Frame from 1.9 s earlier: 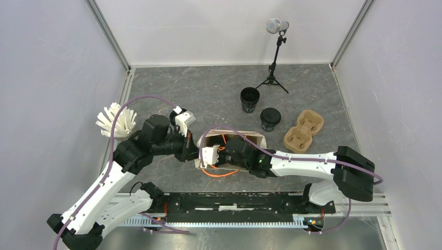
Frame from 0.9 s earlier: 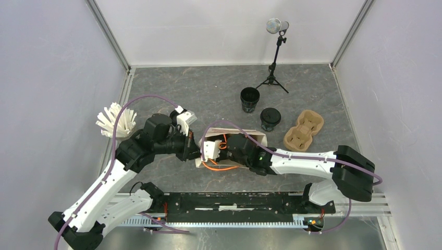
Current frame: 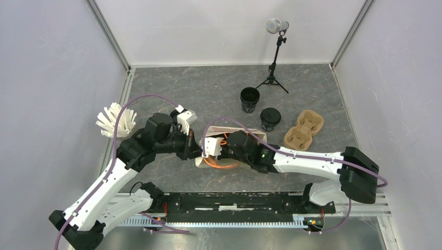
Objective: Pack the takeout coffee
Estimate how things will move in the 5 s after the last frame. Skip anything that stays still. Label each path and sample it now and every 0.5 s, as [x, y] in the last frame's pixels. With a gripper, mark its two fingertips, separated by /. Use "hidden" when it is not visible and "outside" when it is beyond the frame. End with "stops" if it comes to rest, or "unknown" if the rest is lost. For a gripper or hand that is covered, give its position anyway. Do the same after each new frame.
robot's left gripper: [205, 153]/[205, 153] [204, 150]/[204, 150] [200, 143]/[200, 143] [202, 135]/[202, 135] [204, 139]/[204, 139] [201, 142]/[201, 142] [201, 141]/[201, 141] [193, 135]/[202, 135] [186, 136]/[203, 137] stops
robot's right gripper: [219, 141]/[219, 141] [216, 138]/[216, 138] [208, 125]/[215, 110] [221, 101]/[235, 85] [210, 126]/[219, 111] [206, 133]/[212, 121] [202, 140]/[204, 132] [216, 82]/[222, 74] [264, 108]/[282, 102] [260, 115]/[278, 108] [263, 116]/[279, 109]

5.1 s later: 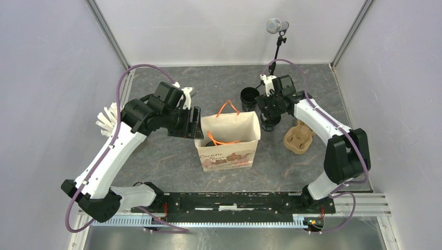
black lidded coffee cup: [270, 119] [270, 119] [271, 120] [272, 122] [272, 122] [273, 116] [278, 90] [261, 96] [250, 108] [238, 120] [235, 121]
robot's left gripper: [188, 135]/[202, 137] [188, 135]/[202, 137] [188, 135]/[202, 137] [187, 135]/[202, 137] [187, 135]/[202, 137] [187, 134]/[200, 135] [188, 129]/[200, 130] [188, 129]/[200, 129] [190, 129]/[201, 129] [194, 131]/[200, 131] [209, 118]/[209, 118]
robot's right gripper: [262, 116]/[278, 110] [263, 117]/[278, 110] [264, 117]/[279, 111] [264, 121]/[280, 114] [265, 121]/[281, 114] [267, 120]/[281, 113] [276, 89]/[294, 79] [266, 107]/[278, 88] [255, 126]/[262, 105] [242, 131]/[247, 111] [236, 123]/[242, 103]

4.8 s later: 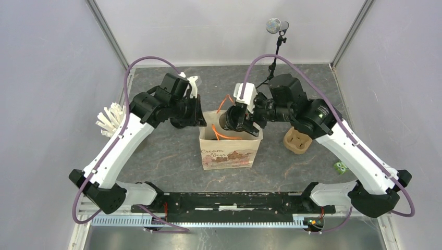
paper bag with orange handles: [230, 140] [230, 136] [229, 136] [225, 147] [224, 152] [224, 153] [226, 150] [229, 144] [231, 138] [231, 144] [231, 149]
black lidded coffee cup: [234, 119] [236, 123] [238, 133] hidden hidden hidden hidden hidden hidden hidden hidden
black lidded coffee cup: hidden hidden [219, 140] [217, 148] [219, 150] [220, 151] [222, 147] [222, 143] [222, 139] [221, 142] [221, 145]
robot's left gripper: [205, 124]/[205, 124] [211, 113]/[212, 113] [198, 124]/[209, 125] [189, 137]/[200, 139] [188, 151]/[197, 153] [189, 154]/[199, 156] [198, 152]/[198, 152] [204, 141]/[204, 141] [204, 137]/[208, 138] [195, 149]/[204, 151] [195, 154]/[203, 155]
robot's right gripper: [237, 126]/[242, 106] [237, 121]/[243, 100] [238, 140]/[241, 118] [235, 163]/[235, 142] [233, 172]/[233, 151] [237, 174]/[237, 153] [240, 164]/[240, 143] [239, 143]/[239, 124] [237, 145]/[236, 125] [237, 163]/[235, 143] [238, 166]/[236, 147]

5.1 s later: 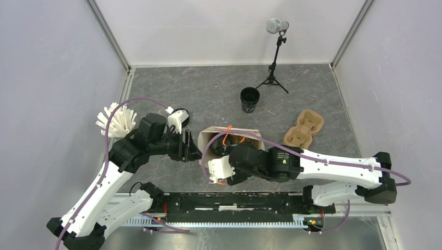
paper bag with orange handles: [231, 150] [230, 151] [230, 151] [231, 150] [232, 150] [232, 150] [232, 148] [233, 146] [234, 142] [234, 138] [232, 135]
robot's left gripper: [194, 154]/[203, 156] [199, 155]/[199, 155] [201, 159]/[201, 159] [202, 157]/[204, 158] [193, 160]/[202, 162] [193, 159]/[203, 160] [197, 155]/[204, 155] [202, 155]/[202, 155] stops
robot's right gripper: [239, 167]/[236, 147] [239, 164]/[236, 144] [239, 157]/[236, 138] [242, 154]/[238, 135] [239, 161]/[236, 143] [234, 164]/[232, 146] [236, 164]/[235, 145] [238, 163]/[237, 145] [242, 155]/[241, 137] [241, 151]/[238, 133] [244, 142]/[238, 126]

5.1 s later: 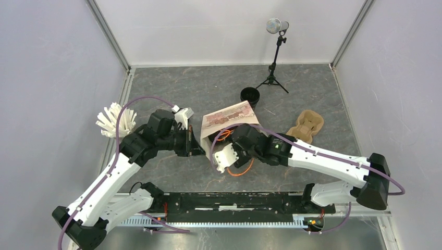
paper bag with orange handles: [231, 134] [228, 137] [227, 137] [225, 137] [226, 135] [227, 135] [227, 134] [227, 133] [227, 132] [228, 135] [231, 144]
robot's left gripper: [205, 153]/[205, 153] [201, 142]/[204, 142] [194, 147]/[203, 146] [199, 145]/[199, 145] [201, 146]/[201, 146] [203, 147]/[203, 147] [204, 147]/[204, 147] [206, 148]/[206, 148] [207, 148]/[207, 148] [208, 148]/[208, 148] [205, 156]/[205, 156]
robot's right gripper: [242, 146]/[235, 130] [236, 149]/[229, 132] [234, 150]/[227, 133] [232, 151]/[227, 133] [236, 142]/[229, 125] [239, 142]/[231, 127] [237, 137]/[230, 121] [235, 137]/[228, 122] [235, 131]/[227, 116] [237, 139]/[229, 124] [239, 149]/[232, 133]

